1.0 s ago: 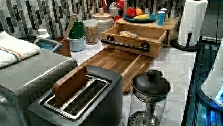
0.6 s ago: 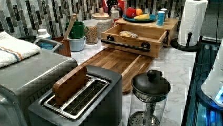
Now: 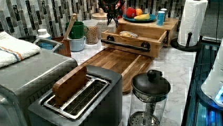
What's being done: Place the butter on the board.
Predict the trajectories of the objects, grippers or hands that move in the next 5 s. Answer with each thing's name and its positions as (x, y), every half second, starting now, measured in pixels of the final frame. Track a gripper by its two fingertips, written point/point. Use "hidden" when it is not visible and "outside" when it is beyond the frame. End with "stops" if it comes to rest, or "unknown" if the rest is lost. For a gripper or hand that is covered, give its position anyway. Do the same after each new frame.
white butter stick: (112, 26) (117, 45) (120, 54) (115, 54) (112, 57) (112, 64) (119, 71) (126, 77) stops
black robot gripper: (108, 27)/(117, 27) (113, 45)/(122, 46) (116, 53)/(124, 56) (111, 54)/(119, 57) (108, 56)/(116, 60) (108, 63)/(115, 67) (112, 69)/(122, 73) (113, 73)/(129, 77) (109, 71)/(127, 76) stops

